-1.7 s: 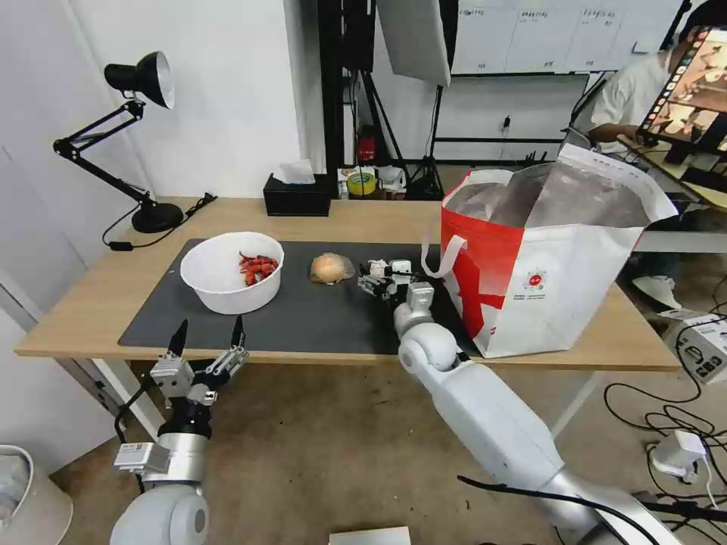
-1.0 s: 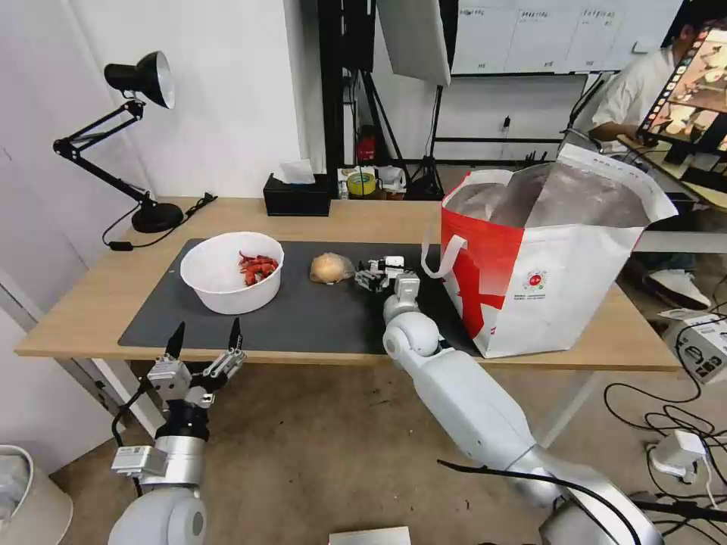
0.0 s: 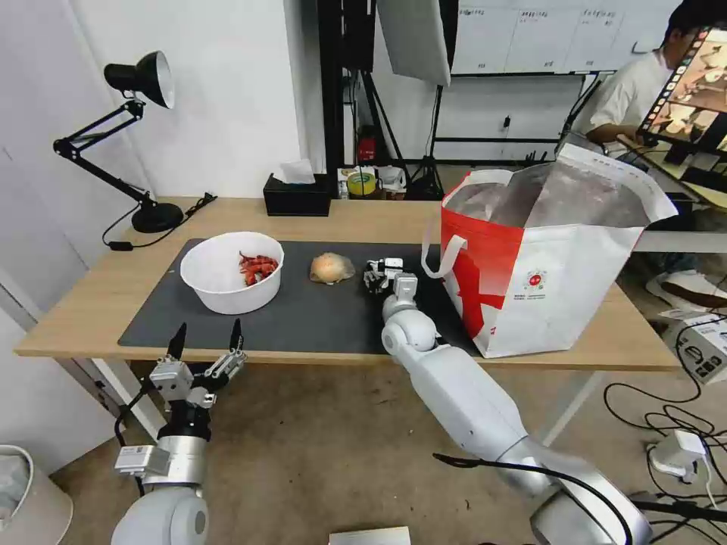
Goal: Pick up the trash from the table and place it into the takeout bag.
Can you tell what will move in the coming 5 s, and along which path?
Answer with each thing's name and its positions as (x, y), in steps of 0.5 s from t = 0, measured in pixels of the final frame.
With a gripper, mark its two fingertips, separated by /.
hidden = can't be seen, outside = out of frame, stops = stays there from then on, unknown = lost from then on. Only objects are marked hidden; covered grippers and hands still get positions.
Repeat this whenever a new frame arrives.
crumpled white tissue: (378, 269) (378, 267) (374, 263) (354, 249) (336, 231) (358, 160) (474, 106) (524, 112) (538, 142) (538, 162) (537, 168)
robot's right gripper: (391, 266)/(370, 265) (381, 267)/(380, 266) (375, 267)/(375, 267) (357, 257)/(357, 257) (332, 235)/(332, 235) (364, 163)/(364, 163) (478, 115)/(477, 115) (520, 120)/(520, 120) (538, 151)/(538, 151) (537, 168)/(537, 168) (554, 176)/(526, 169)

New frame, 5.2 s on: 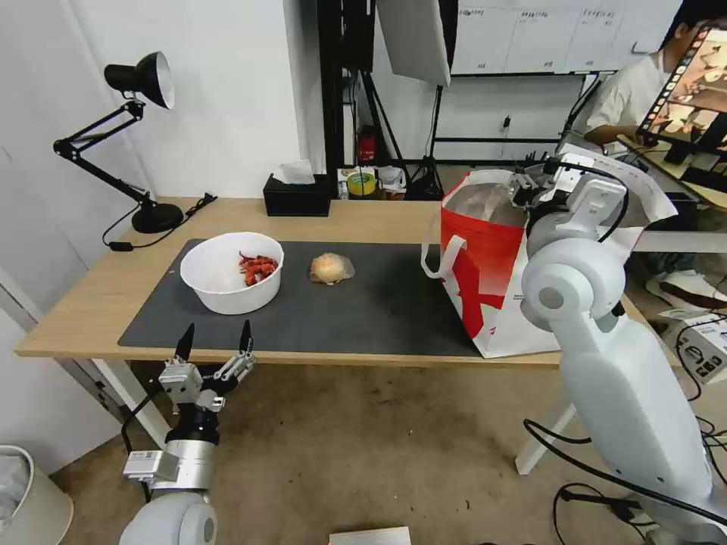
robot's right gripper: (560, 180)/(519, 169) (559, 156)/(498, 144) (513, 151)/(450, 161) (497, 227)/(437, 242) (501, 270)/(440, 282) (505, 304)/(444, 310) (506, 317)/(445, 322) (490, 313)/(431, 322) (467, 285)/(412, 297) (438, 270)/(388, 283) (417, 255)/(371, 268)

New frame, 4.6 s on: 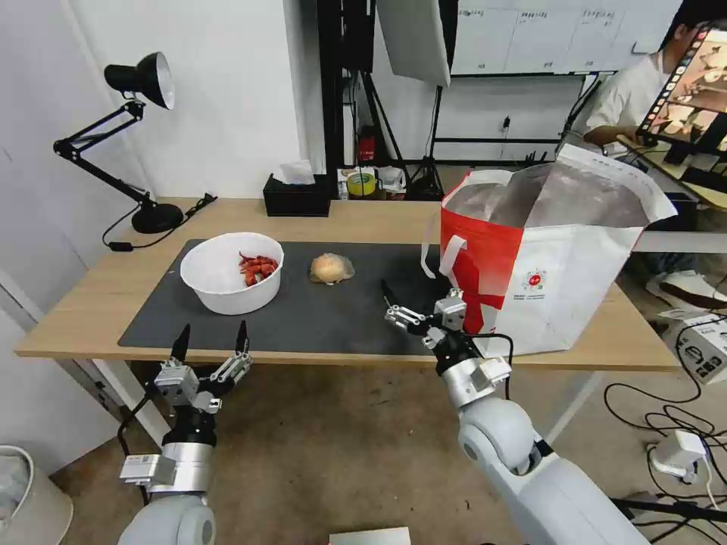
robot's left gripper: (187, 329)/(244, 323) (186, 329)/(244, 323) (184, 330)/(241, 324) (182, 331)/(240, 324) (180, 331)/(237, 324) (178, 332)/(235, 324) stops
robot's right gripper: (431, 269)/(382, 282) (413, 254)/(367, 267) (389, 252)/(346, 262) (379, 247)/(338, 254) (363, 252)/(324, 258) (350, 252)/(312, 259) (339, 252)/(302, 259) (341, 257)/(304, 265) (338, 260)/(311, 266) (330, 261)/(323, 262) (327, 259)/(325, 259)

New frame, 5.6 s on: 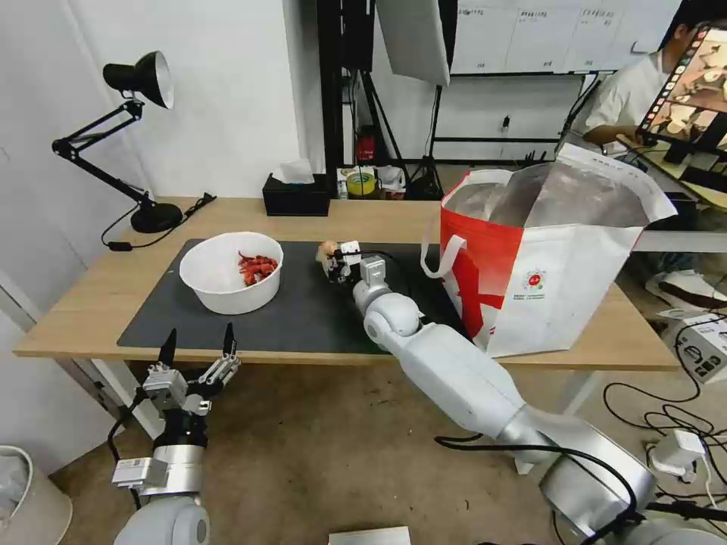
bun in clear plastic wrapper: (329, 255) (320, 232) (317, 184) (367, 129) (441, 102) (495, 114) (528, 136) (543, 161) (542, 165) (510, 199) hidden
robot's left gripper: (174, 334)/(231, 326) (175, 334)/(233, 326) (174, 333)/(232, 325) (174, 332)/(232, 324) (182, 332)/(240, 325) (186, 333)/(243, 326) stops
robot's right gripper: (331, 249)/(328, 250) (320, 225)/(317, 226) (316, 176)/(312, 177) (362, 121)/(359, 122) (464, 80)/(460, 80) (510, 107)/(506, 106) (532, 139)/(528, 138) (550, 161)/(546, 159) (549, 163)/(545, 161) (558, 172)/(527, 158) (567, 174)/(512, 151)

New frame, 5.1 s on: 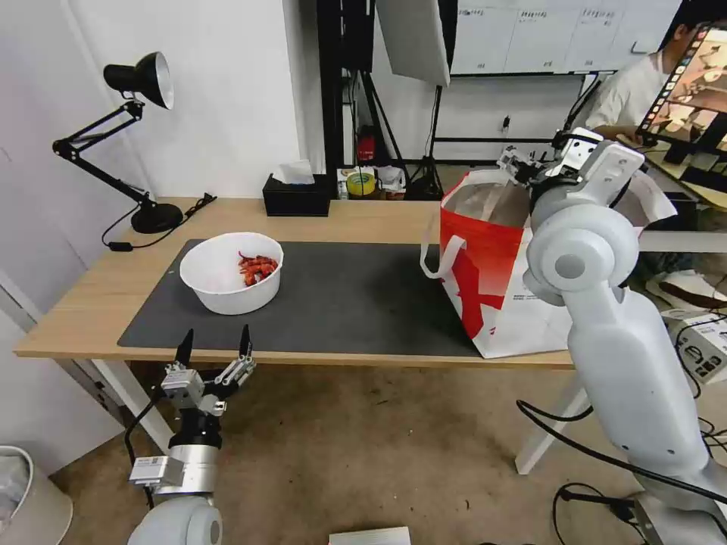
robot's left gripper: (191, 334)/(247, 327) (191, 333)/(248, 327) (192, 333)/(250, 327) (190, 332)/(248, 326) (190, 332)/(248, 326) (191, 332)/(248, 327) (194, 333)/(251, 327) (194, 333)/(251, 327) (132, 309)/(195, 298) (123, 284)/(182, 273) (140, 267)/(196, 259)
robot's right gripper: (568, 172)/(512, 149) (553, 136)/(491, 129) (545, 159)/(481, 165) (568, 185)/(500, 193) (559, 259)/(497, 264) (552, 299)/(491, 301) (550, 329)/(490, 331) (551, 327)/(492, 328) (522, 317)/(465, 323) stops

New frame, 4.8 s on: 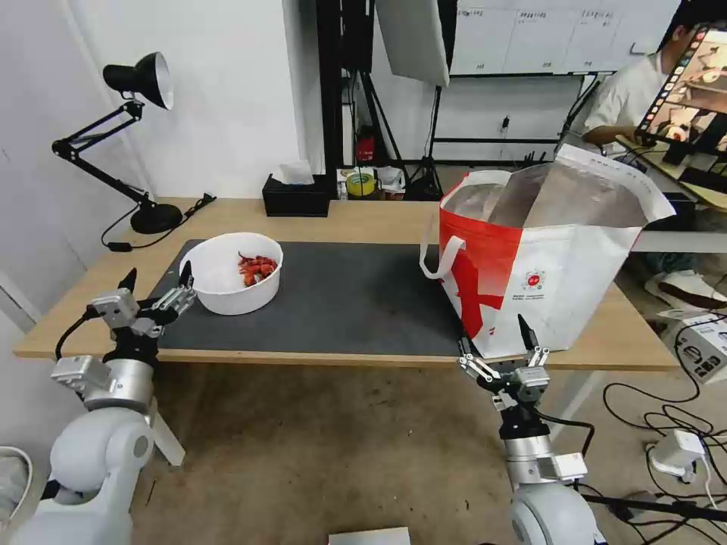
robot's left gripper: (133, 273)/(189, 263) (153, 258)/(206, 252) (169, 243)/(219, 241) (164, 251)/(214, 248) (154, 261)/(202, 256) (155, 260)/(203, 256) (156, 266)/(204, 263) (167, 267)/(210, 264) (188, 270)/(206, 268) (196, 270)/(196, 270) (191, 258)/(191, 258)
robot's right gripper: (518, 318)/(461, 324) (519, 320)/(462, 325) (525, 318)/(467, 323) (529, 318)/(471, 323) (530, 320)/(472, 325) (532, 321)/(474, 325) (532, 323)/(475, 327) (533, 325)/(476, 328) (538, 326)/(481, 329) (539, 324)/(482, 325) (541, 321)/(483, 323)

